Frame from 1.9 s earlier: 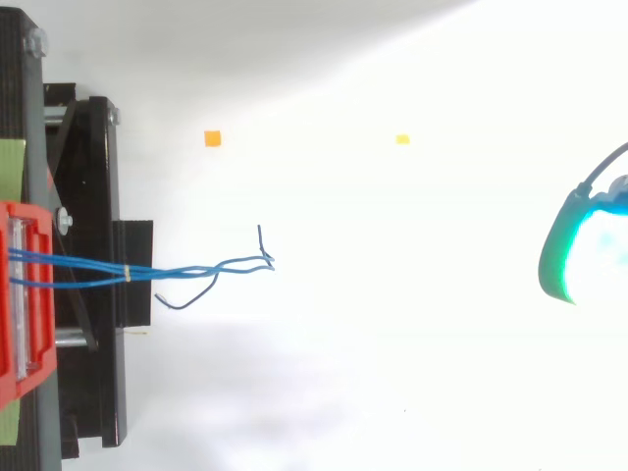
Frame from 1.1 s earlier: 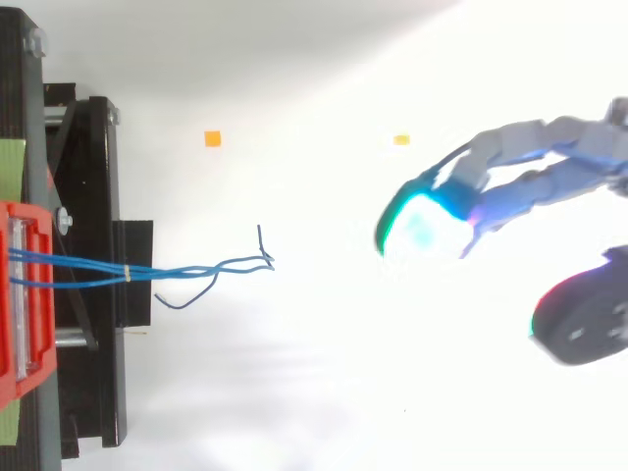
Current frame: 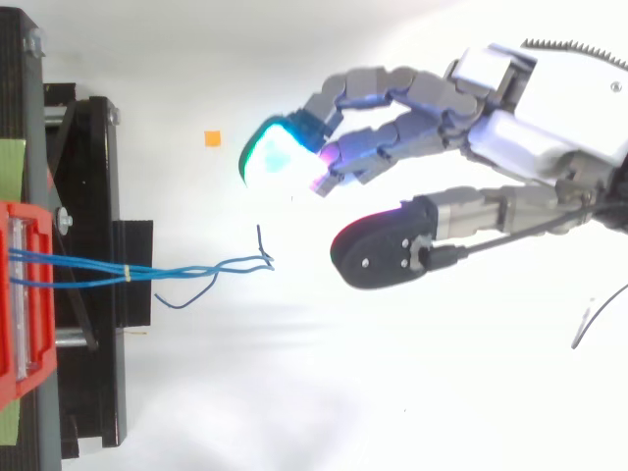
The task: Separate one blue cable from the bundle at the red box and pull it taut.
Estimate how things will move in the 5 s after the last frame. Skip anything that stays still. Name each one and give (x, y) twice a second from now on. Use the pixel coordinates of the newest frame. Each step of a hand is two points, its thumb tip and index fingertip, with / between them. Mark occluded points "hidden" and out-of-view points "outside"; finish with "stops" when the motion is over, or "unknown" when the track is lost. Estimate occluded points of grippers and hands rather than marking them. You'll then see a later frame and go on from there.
five-fingered robot hand: (331, 245)/(263, 194) (289, 206)/(234, 159) (214, 270)/(169, 217) (200, 314)/(155, 263) (185, 340)/(143, 294) (171, 374)/(131, 334) (166, 378)/(128, 339) (163, 354)/(131, 322) (156, 327)/(129, 304) (150, 313)/(125, 293) (146, 318)/(122, 295)

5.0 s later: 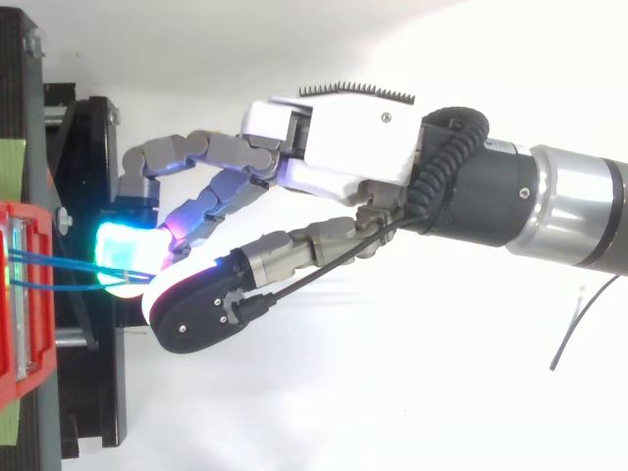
blue cable: (147, 274) (147, 288) (147, 295) (147, 292) (147, 291) (149, 288) (151, 284) (153, 284) (158, 287) stops
blue cable bundle: (142, 279) (142, 293) (142, 300) (142, 298) (142, 297) (144, 295) (147, 291) (150, 291) (154, 295) stops
five-fingered robot hand: (146, 318)/(122, 295) (144, 326)/(124, 311) (150, 336)/(124, 318) (150, 334)/(125, 317) (144, 354)/(116, 334) (138, 350)/(113, 337) (132, 339)/(112, 334) (133, 344)/(115, 338) (137, 350)/(120, 341) (129, 335)/(122, 341) (132, 339)/(126, 340)

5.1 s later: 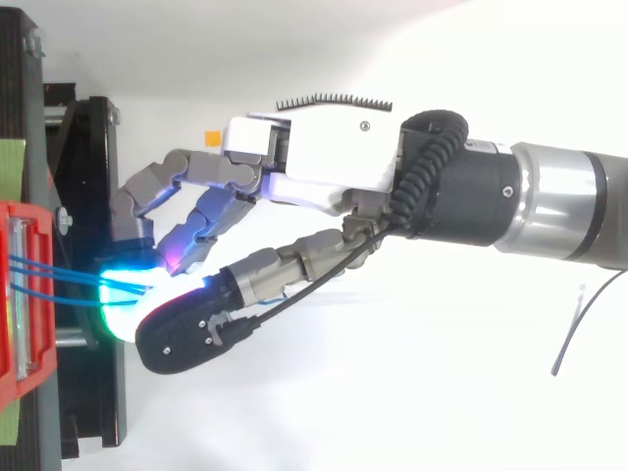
blue cable: (159, 288) (165, 286) (177, 282) (177, 271) (179, 263) (179, 262) (179, 264) (180, 267) (181, 270) (182, 273) (182, 276)
blue cable bundle: (156, 296) (162, 298) (173, 294) (173, 286) (174, 277) (174, 275) (174, 277) (175, 280) (176, 282) (177, 285) (177, 289)
five-fingered robot hand: (133, 340)/(128, 339) (156, 358)/(147, 341) (184, 365)/(175, 337) (158, 308)/(175, 326) (166, 312)/(175, 310) (186, 339)/(175, 310) (190, 352)/(177, 313) (185, 345)/(180, 312) (180, 338)/(182, 312) (176, 334)/(185, 311) (177, 339)/(187, 313)

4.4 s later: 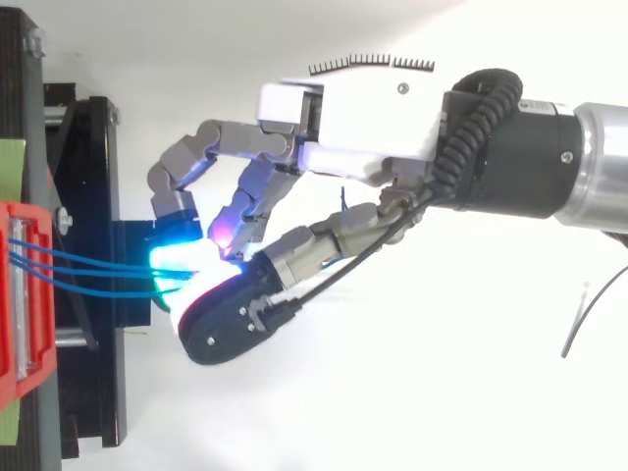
blue cable: (182, 272) (182, 275) (182, 279) (182, 283) (182, 280) (182, 279) (180, 281) (182, 282) (182, 283) stops
blue cable bundle: (177, 285) (177, 288) (177, 292) (178, 295) (178, 292) (178, 291) (176, 294) (177, 294) (177, 296) stops
five-fingered robot hand: (176, 333)/(185, 311) (177, 338)/(186, 313) (178, 344)/(188, 315) (179, 349)/(190, 317) (174, 341)/(190, 317) (174, 343)/(191, 317) (172, 339)/(184, 320) (165, 327)/(185, 319) (166, 330)/(185, 319) (170, 336)/(184, 320) (173, 341)/(182, 320)

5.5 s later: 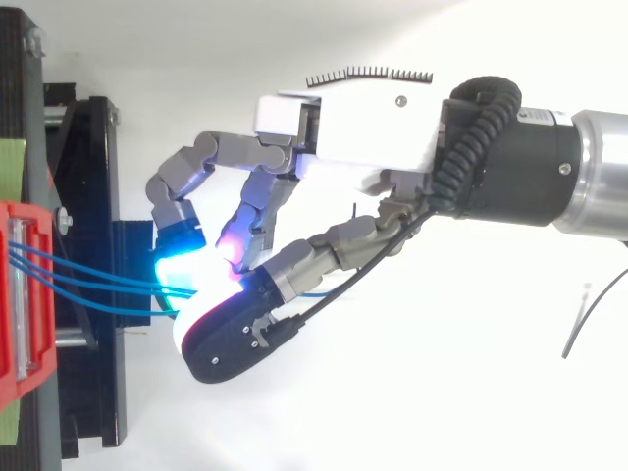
blue cable bundle: (178, 304) (177, 302) (177, 296) (177, 300) (176, 307) (175, 313) (174, 314) (173, 315) (172, 314) (173, 320) (171, 329)
five-fingered robot hand: (179, 353)/(191, 317) (210, 383)/(192, 317) (195, 373)/(192, 318) (195, 377)/(192, 318) (187, 365)/(192, 318) (181, 357)/(191, 318) (183, 360)/(187, 320) (186, 362)/(182, 321) (182, 358)/(176, 321) (187, 362)/(178, 320) (199, 379)/(181, 323)

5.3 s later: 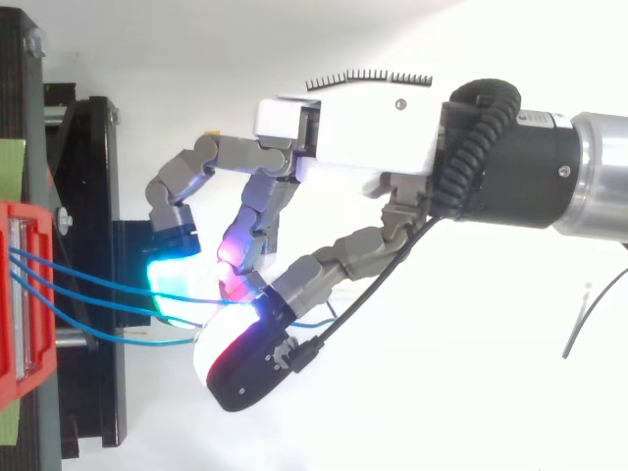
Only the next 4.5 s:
blue cable: (180, 298) (180, 295) (180, 294) (180, 293) (181, 301) (182, 309) (185, 288) (186, 286) (186, 300) (186, 308)
blue cable bundle: (169, 332) (159, 339) (157, 341) (157, 342) (155, 345) stops
five-fingered robot hand: (202, 385)/(180, 325) (173, 345)/(182, 323) (169, 340)/(184, 323) (170, 343)/(185, 323) (199, 352)/(217, 334) (234, 364)/(256, 348) (233, 331)/(250, 328) (224, 321)/(225, 328) (223, 334)/(224, 336) (223, 339)/(225, 340)

